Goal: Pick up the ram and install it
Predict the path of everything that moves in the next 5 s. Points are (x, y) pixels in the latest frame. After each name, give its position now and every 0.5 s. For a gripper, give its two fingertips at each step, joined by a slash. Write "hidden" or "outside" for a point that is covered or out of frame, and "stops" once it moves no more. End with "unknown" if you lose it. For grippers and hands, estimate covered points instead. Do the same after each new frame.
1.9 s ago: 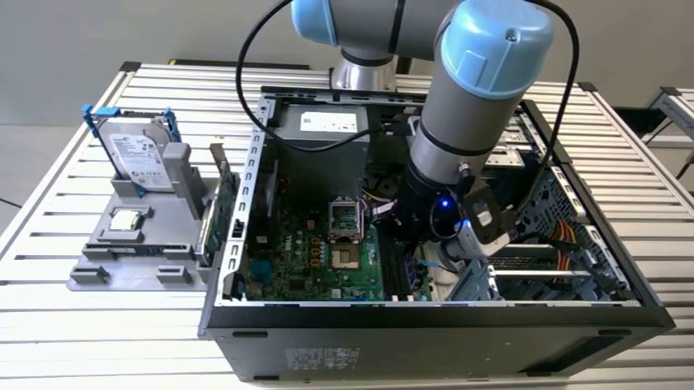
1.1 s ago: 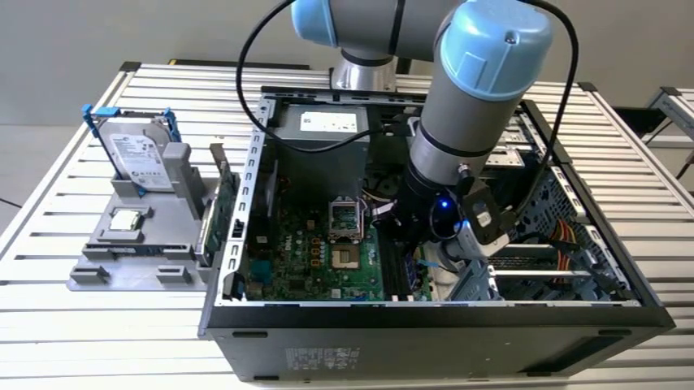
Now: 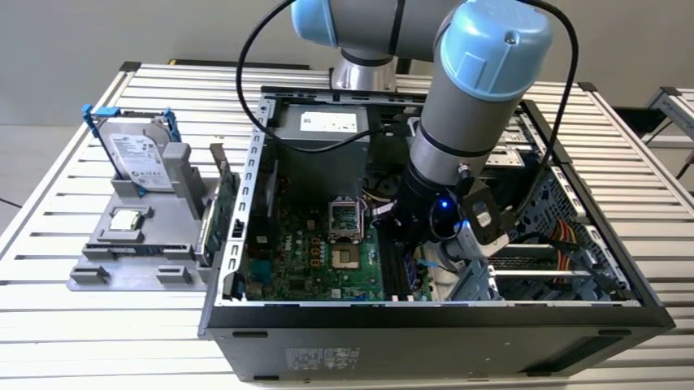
gripper: (405, 252)/(405, 252) (405, 252)/(405, 252) (405, 252)/(405, 252) (405, 252)/(405, 252) (404, 253)/(404, 253) (404, 253)/(404, 253) (404, 253)/(404, 253) (435, 250)/(377, 247) (435, 250)/(377, 247) (437, 246)/(378, 243) (440, 240)/(379, 238)

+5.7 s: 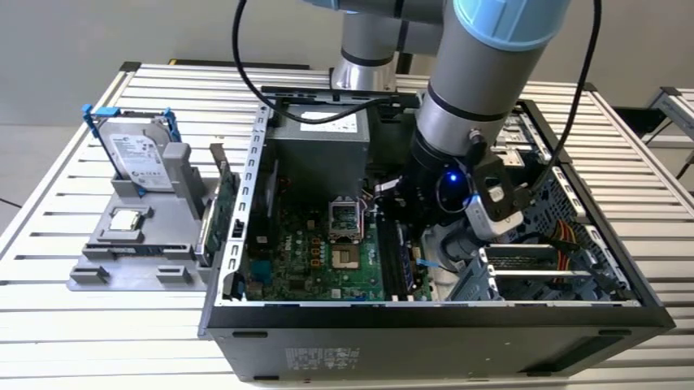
gripper: (444, 232)/(381, 229) (411, 236)/(411, 236) stops

